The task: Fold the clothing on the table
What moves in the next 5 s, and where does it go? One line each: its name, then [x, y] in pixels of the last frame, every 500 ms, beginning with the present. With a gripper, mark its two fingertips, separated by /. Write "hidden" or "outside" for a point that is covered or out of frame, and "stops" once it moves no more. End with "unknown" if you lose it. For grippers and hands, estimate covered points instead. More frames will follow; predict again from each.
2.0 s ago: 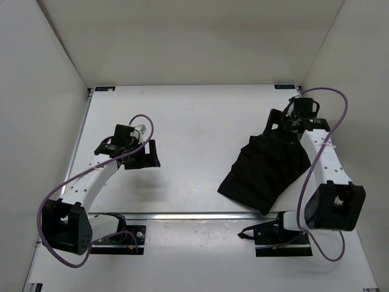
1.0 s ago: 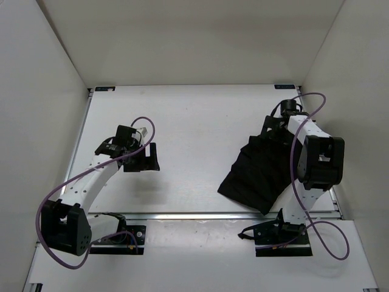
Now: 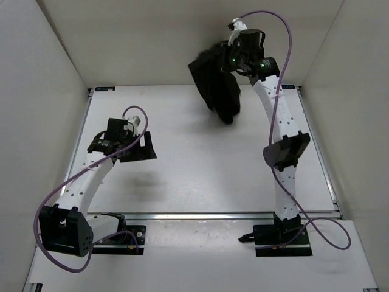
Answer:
black pleated skirt: [218, 79] [161, 106] [154, 157] [154, 157] [154, 157] [157, 155] [186, 146] [262, 138] [288, 133] [292, 139] [292, 139]
robot's left gripper: [137, 159]/[156, 157] [134, 151]/[154, 149] [137, 155]/[157, 152] [116, 146]/[137, 138] [113, 148]/[133, 137] [115, 149]/[134, 137] [114, 148]/[134, 136] [127, 145]/[145, 135] [129, 144]/[147, 135] [132, 142]/[150, 133] [135, 145]/[152, 137]
robot's right gripper: [217, 63]/[217, 63] [234, 147]/[251, 148] [218, 146]/[233, 145] [179, 148]/[191, 143] [159, 168]/[170, 160] [158, 163]/[158, 163] [241, 121]/[241, 121] [246, 136]/[261, 139] [252, 108]/[266, 110] [234, 105]/[251, 101] [244, 119]/[248, 117]

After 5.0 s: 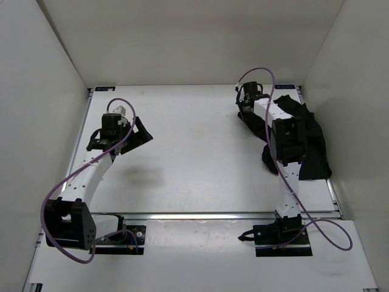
black pleated skirt: [292, 139] [265, 148] [238, 157] [225, 155] [222, 144] [223, 142] [226, 152] [226, 157] stops
robot's left gripper: [135, 145]/[152, 137] [135, 136]/[152, 127] [139, 132]/[155, 125] [144, 139]/[159, 132] [145, 134]/[160, 128] [161, 140]/[175, 134] [175, 178]/[189, 172] [180, 190]/[193, 182] [186, 188]/[197, 182] [185, 191]/[196, 184] [190, 193]/[198, 186]
robot's right gripper: [245, 118]/[247, 118] [188, 75]/[188, 75] [231, 133]/[231, 133] [221, 132]/[221, 132] [226, 79]/[226, 79] [230, 129]/[230, 129] [244, 157]/[244, 157] [242, 171]/[242, 171] [237, 173]/[237, 173] stops

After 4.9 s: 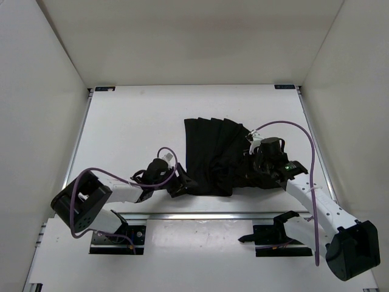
black pleated skirt: [226, 159] [226, 159] [226, 159] [213, 161] [209, 161] [208, 161] [207, 159] [208, 160] [205, 156] [200, 146] [201, 147]
robot's left gripper: [189, 193]/[198, 185] [188, 192]/[193, 188] [188, 186]/[188, 186] [158, 181]/[158, 181] [154, 183]/[154, 183] [153, 183]/[153, 183] [153, 181]/[153, 181] [154, 177]/[154, 177] [154, 174]/[155, 174] [157, 175]/[157, 175] [159, 176]/[160, 176]
robot's right gripper: [236, 172]/[236, 172] [235, 171]/[235, 171] [238, 169]/[239, 169] [230, 159]/[243, 158] [212, 180]/[225, 179] [218, 182]/[218, 182] [231, 168]/[241, 168] [234, 180]/[234, 180] [233, 154]/[233, 154] [233, 129]/[244, 130] [229, 178]/[239, 182]

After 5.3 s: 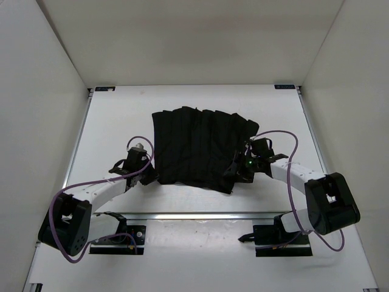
black pleated skirt: [201, 147] [201, 147] [201, 140] [200, 128] [200, 134] [201, 156] [205, 138] [206, 114] [204, 142] [202, 119] [204, 118]
robot's left gripper: [160, 177]/[160, 176] [161, 179]/[161, 178] [161, 170]/[161, 170] [160, 134]/[160, 134] [160, 67]/[161, 67] [149, 147]/[149, 147] [163, 120]/[164, 120] [160, 82]/[160, 82] [160, 164]/[160, 164] [161, 121]/[162, 121] [162, 114]/[162, 114]
robot's right gripper: [224, 176]/[233, 180] [227, 189]/[230, 191] [234, 166]/[234, 166] [232, 131]/[232, 131] [246, 67]/[247, 67] [240, 157]/[240, 157] [237, 124]/[237, 124] [244, 93]/[244, 93] [238, 167]/[239, 167] [235, 125]/[235, 125] [239, 120]/[240, 120]

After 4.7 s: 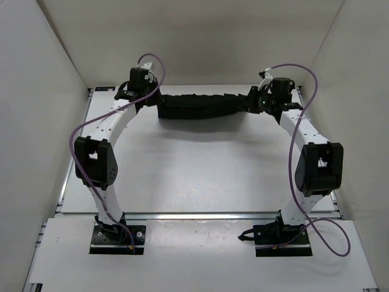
black pleated skirt: [201, 106] [205, 126] [201, 144] [200, 123] [199, 139] [199, 138] [203, 99] [204, 126] [200, 178] [199, 178] [199, 149]
robot's left gripper: [163, 98]/[163, 98] [161, 138]/[162, 138] [159, 157]/[159, 157] [162, 118]/[162, 117] [161, 163]/[161, 163] [157, 158]/[157, 158] [161, 90]/[161, 90] [161, 128]/[161, 128] [156, 168]/[156, 168] [157, 156]/[157, 156] [162, 136]/[162, 136]
robot's right gripper: [239, 106]/[239, 106] [237, 146]/[237, 146] [235, 168]/[236, 168] [232, 119]/[233, 119] [231, 175]/[232, 175] [235, 166]/[236, 167] [236, 91]/[236, 91] [240, 136]/[240, 136] [233, 171]/[234, 171] [230, 166]/[230, 166] [237, 137]/[237, 138]

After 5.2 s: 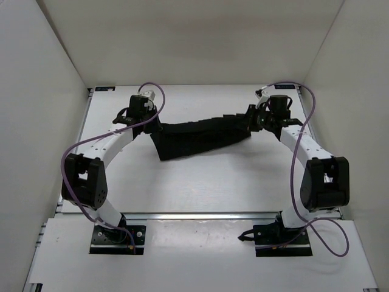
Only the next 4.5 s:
black pleated skirt: [198, 136] [198, 141] [201, 128] [205, 109] [207, 104] [203, 149] [202, 168] stops
robot's left gripper: [162, 127]/[162, 127] [158, 150]/[158, 150] [152, 148]/[152, 148] [156, 91]/[156, 91] [159, 122]/[160, 122] [155, 159]/[155, 159] [153, 145]/[170, 142] [151, 140]/[170, 139] [144, 158]/[162, 158] [147, 162]/[160, 162]
robot's right gripper: [237, 126]/[238, 126] [231, 158]/[232, 158] [233, 157]/[233, 157] [232, 103]/[232, 103] [240, 129]/[240, 129] [233, 169]/[234, 169] [229, 159]/[241, 163] [235, 164]/[250, 168] [238, 176]/[255, 182] [238, 178]/[249, 182]

